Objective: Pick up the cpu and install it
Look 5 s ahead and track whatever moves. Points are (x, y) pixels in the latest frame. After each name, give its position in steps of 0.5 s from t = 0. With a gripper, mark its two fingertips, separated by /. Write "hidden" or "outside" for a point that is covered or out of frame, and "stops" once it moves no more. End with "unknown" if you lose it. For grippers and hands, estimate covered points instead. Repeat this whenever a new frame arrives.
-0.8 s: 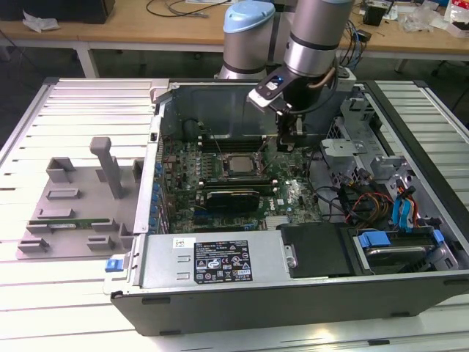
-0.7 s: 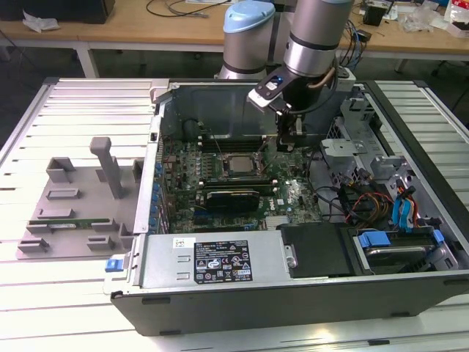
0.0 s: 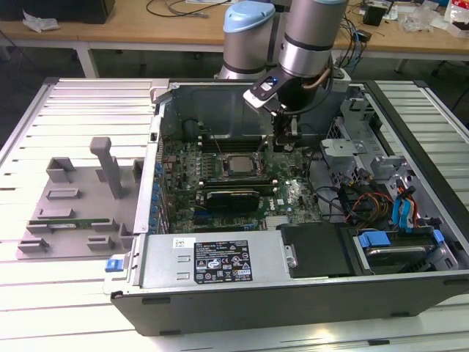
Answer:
metal CPU socket cover: (260, 155) (260, 155) (259, 154) (258, 154) (255, 155) (251, 158) (246, 161) (242, 164) stops
gripper: (276, 150)/(276, 150) (274, 150)/(274, 150) (273, 151)/(273, 151) (269, 152)/(269, 151) (267, 152)/(267, 152) (265, 152)/(265, 152) (263, 153)/(263, 152) (259, 154)/(259, 154) (252, 156)/(252, 156) (247, 157)/(246, 157) (244, 158)/(244, 158)

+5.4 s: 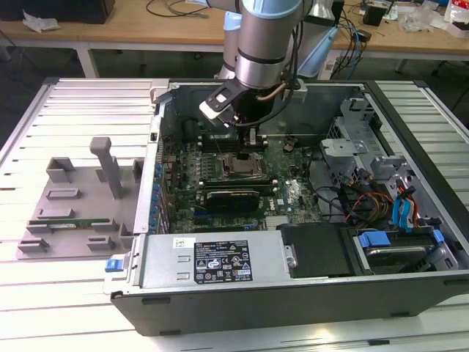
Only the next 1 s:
gripper: (241, 158)/(241, 158) (234, 160)/(234, 159) (231, 162)/(231, 162)

